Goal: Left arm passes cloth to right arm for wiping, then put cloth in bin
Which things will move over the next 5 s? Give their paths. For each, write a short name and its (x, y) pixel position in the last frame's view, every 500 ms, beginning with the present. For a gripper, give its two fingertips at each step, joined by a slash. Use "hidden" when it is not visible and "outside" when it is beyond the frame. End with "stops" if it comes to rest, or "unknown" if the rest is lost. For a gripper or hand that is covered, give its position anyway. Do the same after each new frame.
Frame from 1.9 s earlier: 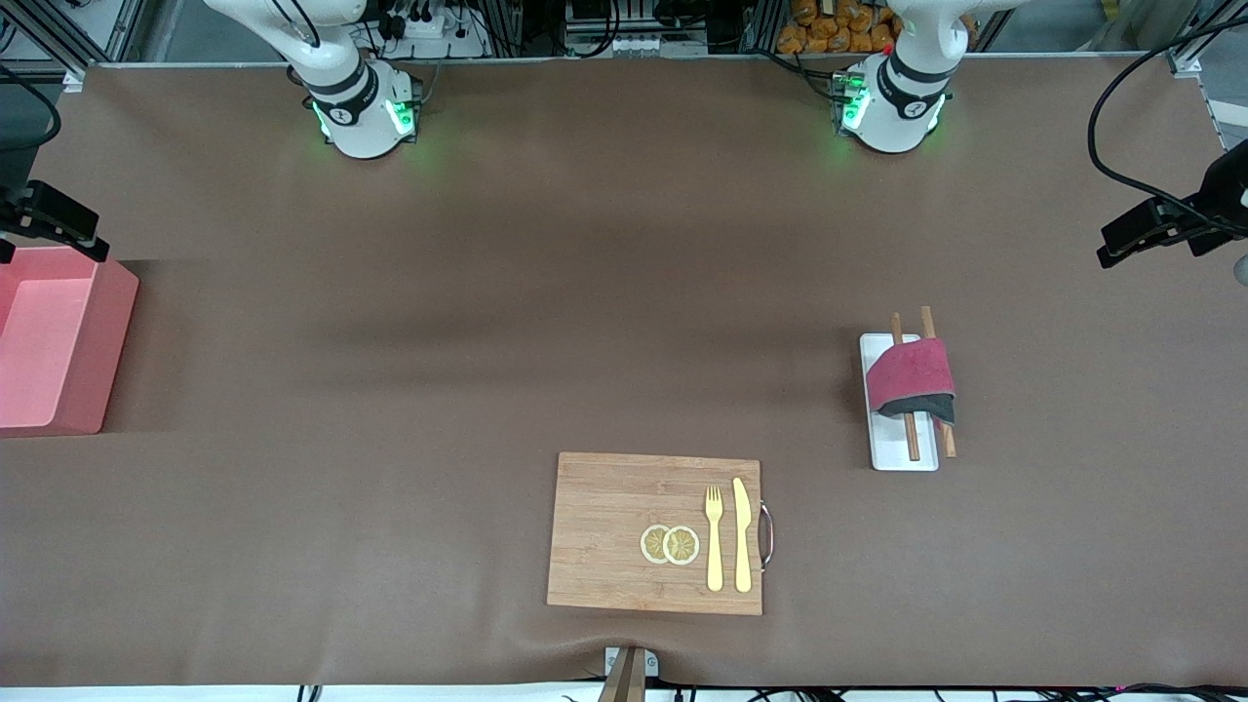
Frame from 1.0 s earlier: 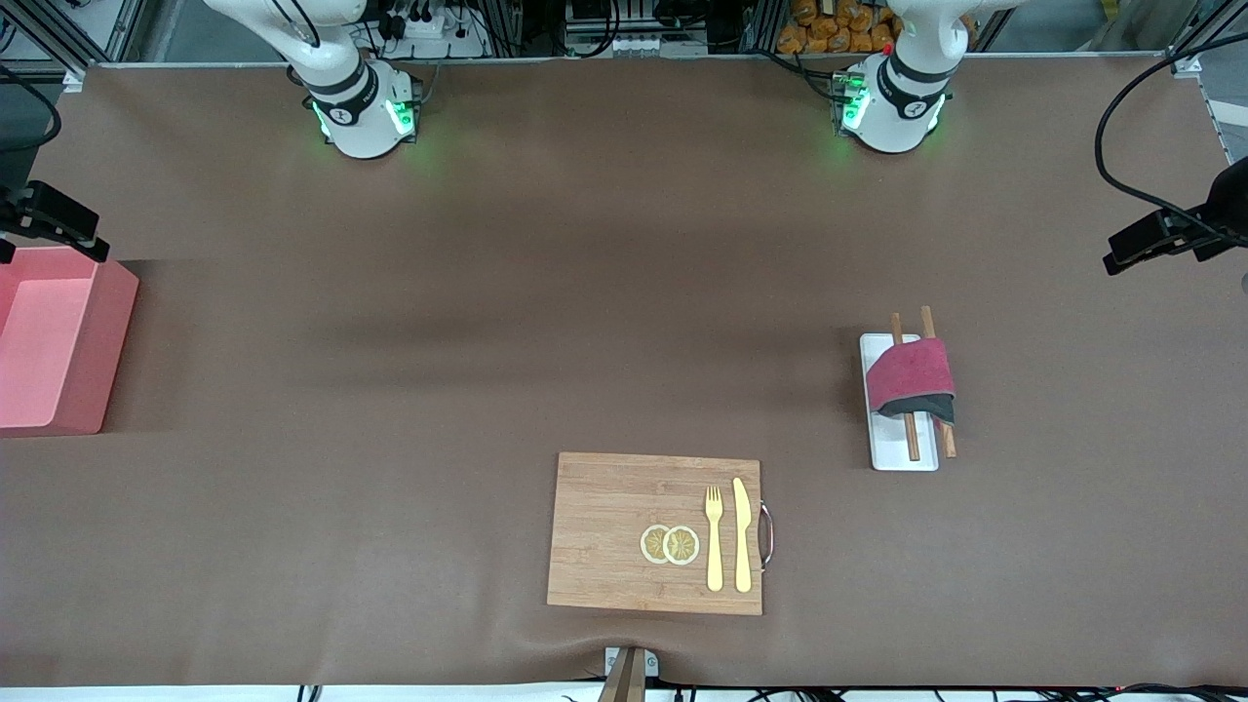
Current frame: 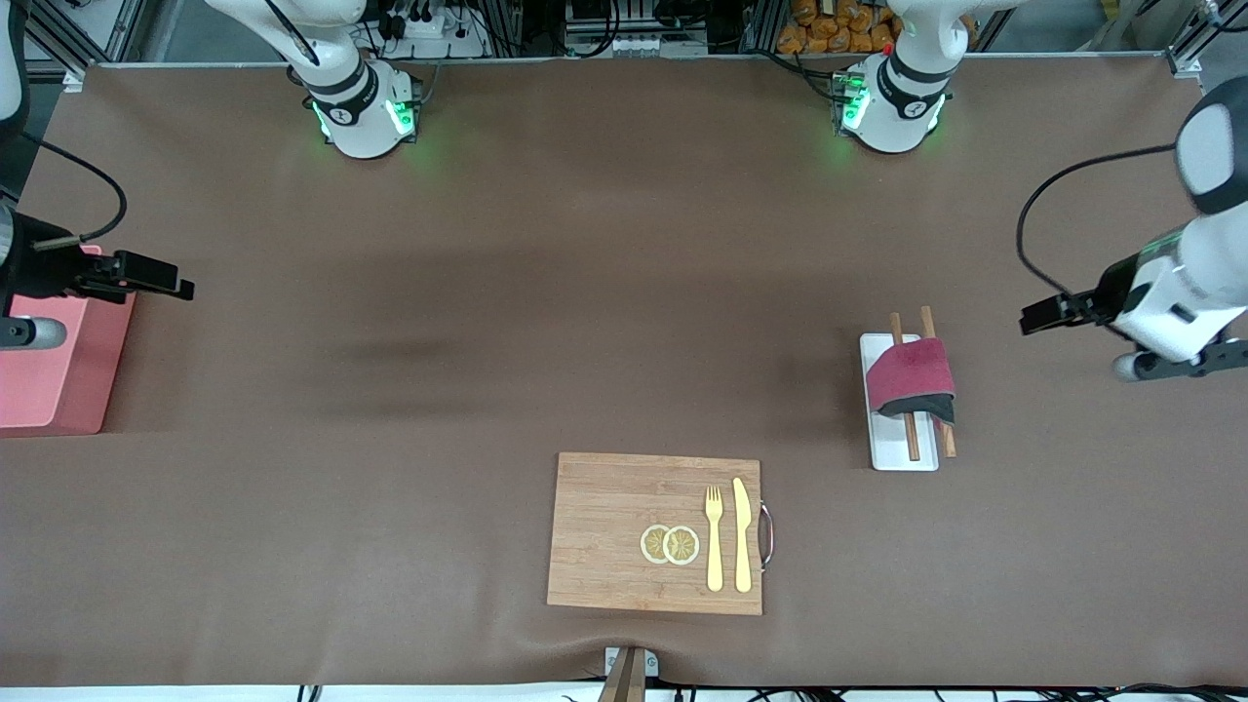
pink and grey cloth: (911, 378) (911, 378) (911, 378) (911, 378) (911, 379) (911, 380) (917, 385) (879, 388) (798, 385) (698, 392) (637, 399)
robot's left gripper: (1025, 329)/(1091, 320) (976, 353)/(1033, 345) (934, 363)/(969, 360) (931, 368)/(961, 366) (929, 373)/(953, 371) (940, 376)/(943, 376) (933, 379)/(935, 379) (873, 379)/(876, 379) (798, 370)/(800, 369) (695, 379)/(697, 378) (632, 389)/(633, 388)
robot's right gripper: (137, 295)/(197, 291) (206, 299)/(251, 293) (253, 307)/(296, 300) (264, 305)/(308, 298) (266, 306)/(309, 299) (296, 316)/(332, 311) (321, 326)/(353, 324) (357, 336)/(386, 338) (417, 378)/(437, 391) (463, 402)/(480, 439) (555, 386)/(564, 440)

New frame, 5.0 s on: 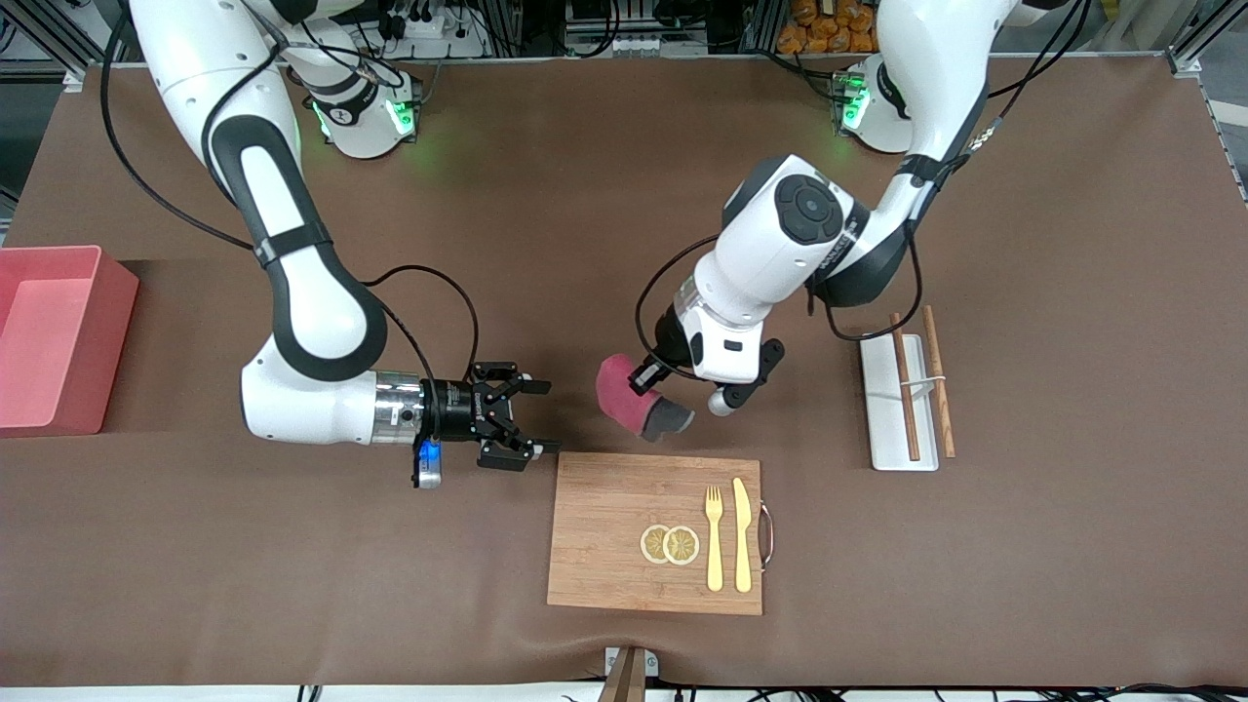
pink and grey cloth: (640, 398) (609, 406) (599, 406) (584, 417) (535, 403) (485, 383) (474, 382) (391, 395) (282, 399) (222, 396) (195, 392)
robot's left gripper: (635, 389)/(637, 387) (608, 401)/(609, 399) (599, 404)/(599, 402) (595, 417)/(607, 390) (720, 420)/(754, 372) (909, 385)/(962, 349) (1021, 330)/(1086, 305) (1055, 300)/(1125, 280) (1052, 278)/(1124, 258) (1050, 268)/(1124, 249) (1049, 267)/(1126, 247)
robot's right gripper: (552, 387)/(562, 440) (585, 378)/(595, 432) (604, 396)/(608, 418) (593, 416)/(594, 419) (497, 408)/(498, 411) (488, 382)/(492, 384) (472, 383)/(476, 383) (396, 400)/(400, 399) (278, 404)/(282, 403) (185, 395)/(188, 393) (159, 393)/(162, 391)

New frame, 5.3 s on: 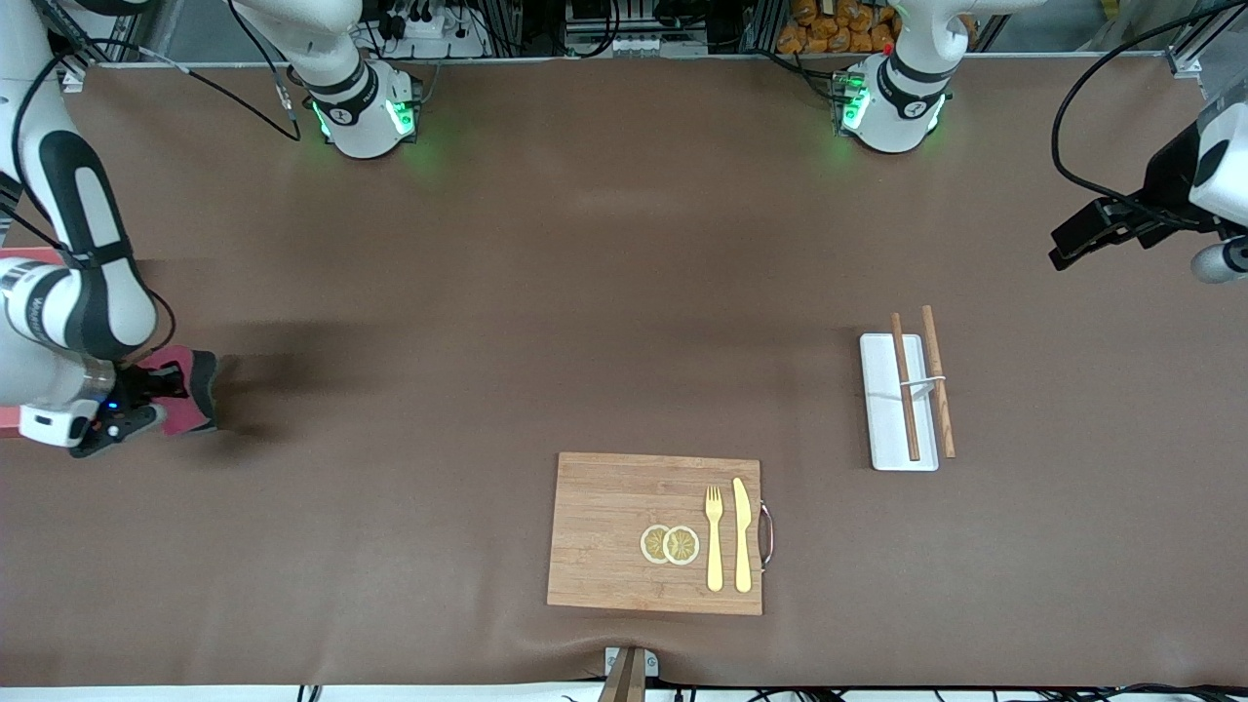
pink and grey cloth: (177, 390) (278, 402) (353, 413) (326, 421) (257, 413) (154, 392) (50, 370) (13, 370) (21, 378) stops
robot's right gripper: (183, 394)/(187, 392) (285, 412)/(288, 410) (390, 415)/(393, 413) (390, 428)/(394, 426) (209, 408)/(212, 406) (12, 338)/(16, 336) outside outside/(1, 351) outside/(5, 345) (23, 384)/(88, 353) (85, 322)/(157, 317)

